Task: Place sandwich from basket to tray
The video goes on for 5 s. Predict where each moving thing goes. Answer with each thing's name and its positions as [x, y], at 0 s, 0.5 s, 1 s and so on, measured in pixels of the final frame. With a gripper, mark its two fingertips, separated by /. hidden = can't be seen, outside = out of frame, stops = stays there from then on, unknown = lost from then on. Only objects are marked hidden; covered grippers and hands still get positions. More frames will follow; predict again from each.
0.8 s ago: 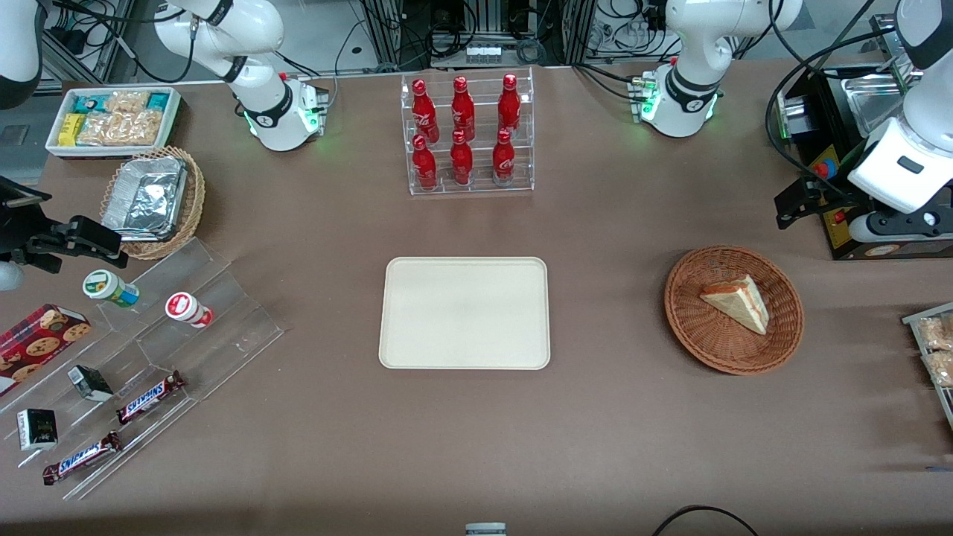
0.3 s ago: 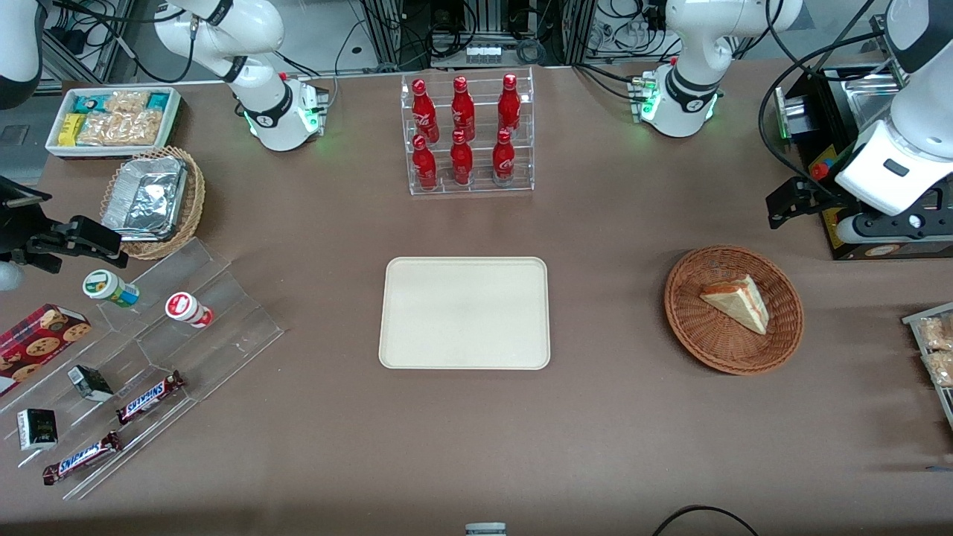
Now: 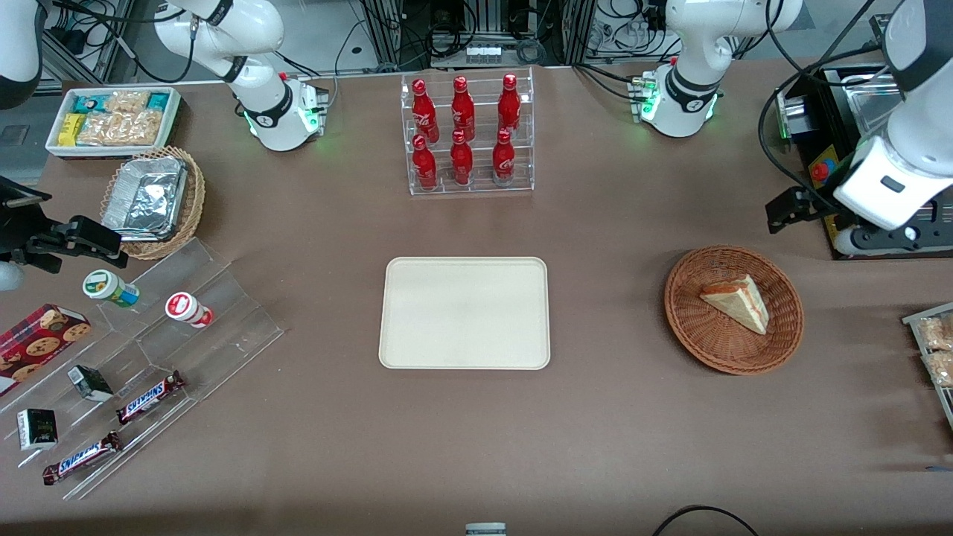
triangular sandwich: [739, 302] [739, 302] [739, 302] [739, 302] [739, 302] [737, 301] [704, 297] [634, 296] [564, 295] [525, 295] [516, 296]
gripper: [773, 229]/[834, 225] [770, 260]/[817, 237] [751, 290]/[782, 259] [750, 308]/[771, 276] [738, 316]/[755, 283] [736, 308]/[745, 290] [716, 300]/[727, 292] [624, 286]/[636, 283] [559, 283]/[569, 282] [519, 285]/[530, 285] [512, 287]/[525, 288]

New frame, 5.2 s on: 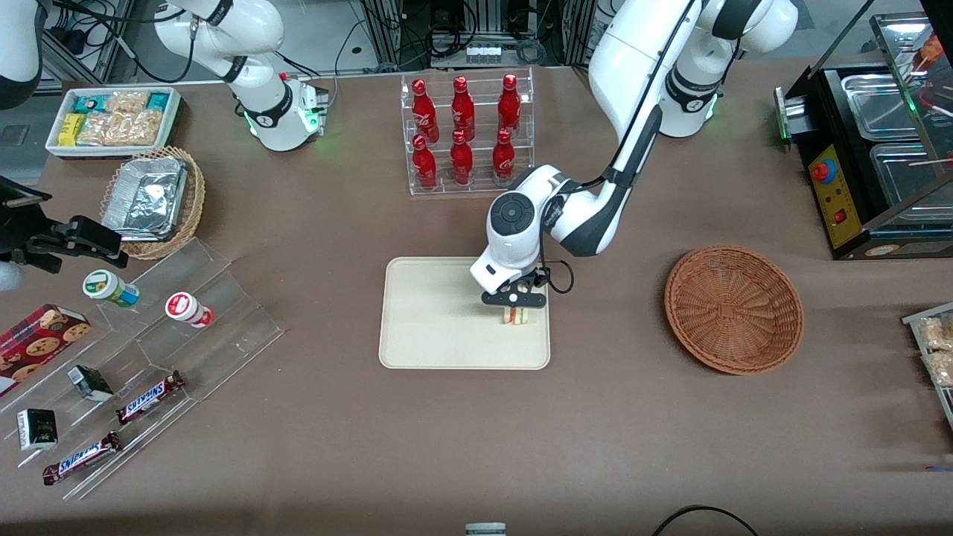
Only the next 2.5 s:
gripper: [511, 288]/[525, 289] [507, 295]/[525, 296] [499, 303]/[527, 304] [555, 313]/[599, 306] [674, 303]/[721, 287] [748, 266]/[802, 256]

